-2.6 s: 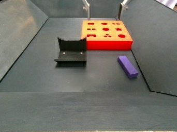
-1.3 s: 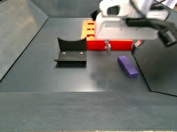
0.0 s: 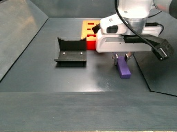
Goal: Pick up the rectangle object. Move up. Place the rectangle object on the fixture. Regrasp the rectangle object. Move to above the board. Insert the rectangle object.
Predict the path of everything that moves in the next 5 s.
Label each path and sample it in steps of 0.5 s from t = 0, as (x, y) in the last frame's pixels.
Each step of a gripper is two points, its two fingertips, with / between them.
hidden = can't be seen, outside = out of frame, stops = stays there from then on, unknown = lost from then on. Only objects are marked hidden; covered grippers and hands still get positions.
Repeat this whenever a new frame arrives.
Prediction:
purple rectangular block: (123, 67) (124, 67) (124, 66) (125, 63) (129, 53) (133, 40) (136, 26) (123, 24) (111, 22) (98, 21) (87, 18)
gripper: (114, 64)/(126, 63) (115, 63)/(124, 62) (115, 62)/(124, 62) (116, 60)/(125, 60) (118, 51)/(128, 50) (121, 38)/(132, 37) (125, 22)/(137, 22) (115, 21)/(126, 21) (102, 21)/(113, 20) (92, 20)/(103, 20) (81, 14)/(91, 15)

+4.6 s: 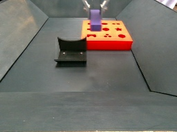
purple rectangular block: (96, 20) (84, 17) (77, 21) (72, 26) (72, 38) (72, 47) stops
gripper: (90, 19)/(101, 19) (79, 13)/(89, 14) (69, 12)/(80, 12) (67, 22)/(77, 22) (67, 39)/(76, 39) (67, 43)/(76, 42) (61, 41)/(80, 40) (58, 26)/(80, 26) (57, 12)/(79, 11) (58, 4)/(81, 2) (58, 5)/(81, 3)

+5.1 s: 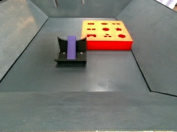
purple rectangular block: (72, 48) (72, 48) (72, 48) (72, 48) (72, 48) (72, 48) (72, 48) (72, 46) (71, 37) (70, 28) (70, 15)
gripper: (58, 6)/(81, 3) (58, 6)/(81, 4) (58, 5)/(82, 3) (58, 3)/(83, 2) (59, 11)/(84, 9) (62, 29)/(84, 27) (63, 41)/(84, 39) (63, 45)/(83, 43) (69, 46)/(77, 45) (67, 30)/(76, 30) (66, 13)/(76, 13)

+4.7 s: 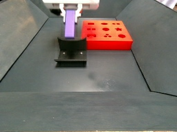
purple rectangular block: (70, 24) (70, 9) (70, 0) hidden hidden hidden hidden hidden hidden (91, 13) (91, 17)
gripper: (66, 23)/(76, 23) (66, 5)/(77, 5) outside outside outside outside outside outside (87, 5)/(95, 5) (87, 12)/(94, 12) (88, 16)/(94, 16)

